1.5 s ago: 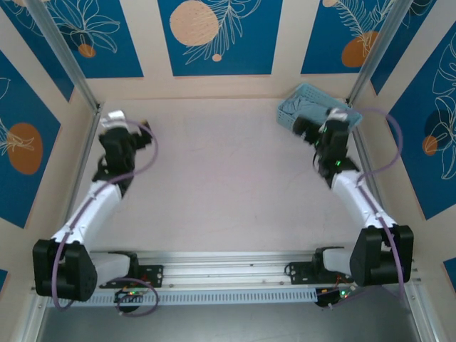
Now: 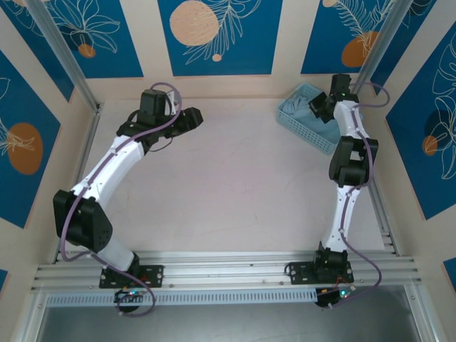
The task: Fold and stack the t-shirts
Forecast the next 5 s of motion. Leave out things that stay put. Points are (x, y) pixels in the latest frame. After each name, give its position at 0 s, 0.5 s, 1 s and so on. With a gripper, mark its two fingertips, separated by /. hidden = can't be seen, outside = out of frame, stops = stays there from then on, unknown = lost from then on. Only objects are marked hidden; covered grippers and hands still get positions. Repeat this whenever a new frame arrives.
light blue t-shirt: (312, 115) (306, 100) (270, 121) (235, 159) (231, 170) (232, 171) (236, 159) (244, 127) (229, 114) (189, 141) (177, 160)
robot's left gripper: (188, 124)/(201, 118) (178, 128)/(192, 122) (155, 135)/(173, 128) (165, 171)/(182, 163) (199, 160)/(218, 153) (220, 162)/(231, 160) (217, 138)/(217, 138) (196, 95)/(196, 95) (153, 62)/(153, 62) (178, 45)/(186, 39) (192, 157)/(205, 150)
robot's right gripper: (312, 110)/(312, 110) (319, 48)/(319, 48) (255, 72)/(255, 72) (263, 162)/(263, 162) (270, 189)/(270, 189) (273, 174)/(282, 181) (268, 159)/(268, 159) (296, 74)/(296, 74) (288, 70)/(288, 70) (239, 136)/(245, 142) (251, 149)/(258, 153)

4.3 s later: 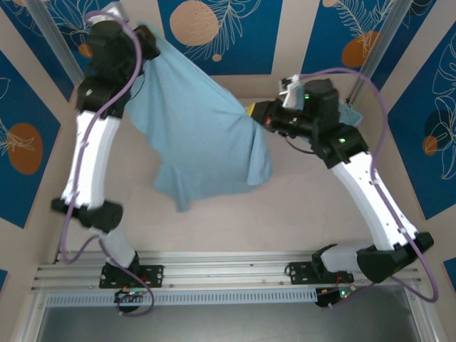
light blue t-shirt: (197, 129) (177, 160) (177, 160) (169, 157) (157, 155) (157, 157) (222, 165) (231, 166) stops
robot's left gripper: (145, 31)/(145, 31) (192, 111)/(207, 104) (219, 182)/(236, 175) (197, 201)/(197, 201) (150, 198)/(150, 198) (144, 189)/(144, 189) (176, 165)/(176, 165) (191, 152)/(191, 152) (175, 184)/(187, 180) (184, 193)/(193, 189) (192, 194)/(194, 193)
robot's right gripper: (250, 110)/(250, 110) (251, 147)/(258, 153) (253, 151)/(258, 155) (256, 144)/(261, 148) (214, 155)/(223, 159) (226, 154)/(226, 154) (280, 167)/(280, 167) (288, 170)/(288, 170) (285, 163)/(295, 171) (286, 175)/(295, 182) (286, 176)/(295, 183)

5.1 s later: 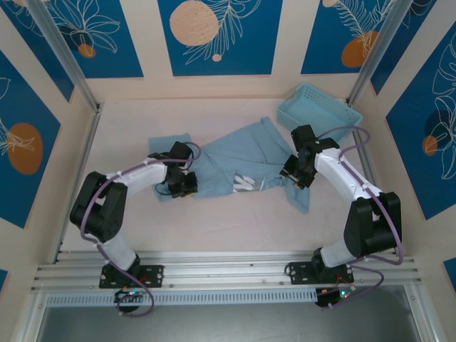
light blue t-shirt: (231, 165) (231, 165) (228, 172) (228, 172) (228, 172) (224, 170) (223, 170) (224, 170) (224, 170) (224, 170) (214, 155)
robot's left gripper: (193, 194)/(194, 193) (185, 190)/(185, 190) (146, 191)/(146, 191) (146, 192)/(146, 192) (145, 191)/(145, 191) (136, 182)/(136, 182) (137, 173)/(137, 173) (147, 170)/(147, 170) (149, 173)/(149, 173) (149, 173)/(149, 173) (129, 119)/(129, 119)
robot's right gripper: (286, 177)/(295, 183) (299, 183)/(309, 191) (306, 199)/(313, 209) (303, 213)/(309, 221) (301, 196)/(307, 201) (304, 189)/(304, 189) (303, 184)/(304, 185) (300, 175)/(310, 181) (299, 195)/(307, 202) (301, 196)/(301, 196) (301, 125)/(301, 125)

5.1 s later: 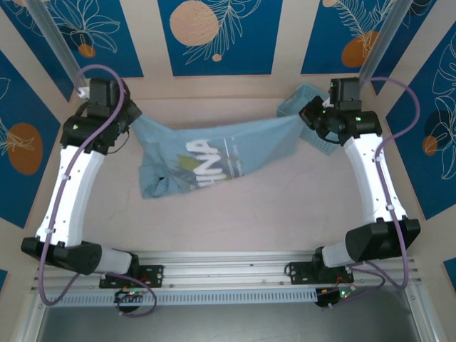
light blue t-shirt: (212, 152) (192, 134) (219, 151) (186, 62) (186, 122) (192, 146) (198, 152) (205, 158) (207, 160) stops
robot's left gripper: (124, 110)/(124, 110) (52, 100)/(52, 100) (122, 65)/(122, 65) (65, 1)/(65, 1) (136, 173)/(136, 173) (151, 215)/(151, 215) (147, 228)/(147, 228) (142, 233)/(142, 233) (133, 216)/(133, 216) (133, 238)/(143, 226) (159, 226)/(169, 224)
robot's right gripper: (303, 115)/(303, 115) (337, 96)/(337, 96) (291, 66)/(291, 66) (304, 17)/(304, 17) (273, 129)/(273, 129) (286, 173)/(286, 173) (294, 196)/(294, 196) (296, 194)/(296, 194) (300, 188)/(300, 188) (298, 193)/(298, 193) (298, 196)/(298, 196)

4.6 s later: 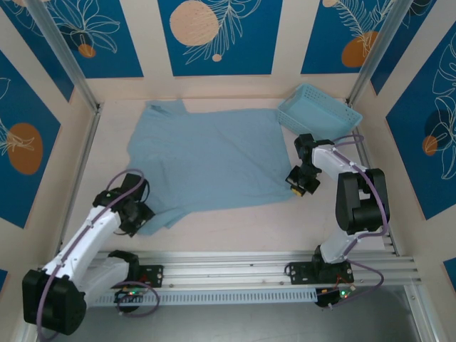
robot's left gripper: (136, 229)/(147, 219) (161, 228)/(173, 226) (171, 223)/(171, 223) (183, 227)/(191, 226) (149, 249)/(163, 242) (157, 244)/(163, 238) (151, 237)/(151, 237) (149, 203)/(149, 203) (144, 164)/(144, 164) (141, 156)/(141, 156) (141, 151)/(141, 151)
robot's right gripper: (298, 193)/(298, 193) (298, 196)/(298, 196) (298, 196)/(298, 196) (299, 196)/(299, 196) (299, 196)/(299, 196) (298, 198)/(299, 199) (300, 201)/(300, 201) (298, 196)/(298, 196) (294, 167)/(294, 167) (291, 158)/(291, 158) (288, 155)/(288, 155)

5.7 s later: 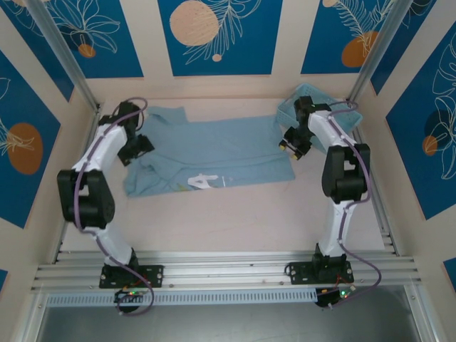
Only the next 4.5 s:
light blue t-shirt: (207, 152) (207, 152) (207, 152) (207, 152) (207, 164) (207, 175) stops
robot's left gripper: (131, 162)/(147, 153) (124, 205)/(130, 192) (132, 205)/(132, 194) (126, 193)/(126, 193) (123, 200)/(123, 200) (115, 218)/(117, 214) (139, 198)/(146, 183) (151, 202)/(157, 192) (154, 191)/(155, 190) (154, 201)/(159, 194)
robot's right gripper: (284, 150)/(292, 156) (288, 178)/(294, 182) (288, 176)/(294, 181) (291, 177)/(291, 177) (294, 185)/(294, 185) (294, 207)/(299, 210) (283, 189)/(293, 195) (280, 185)/(289, 191) stops

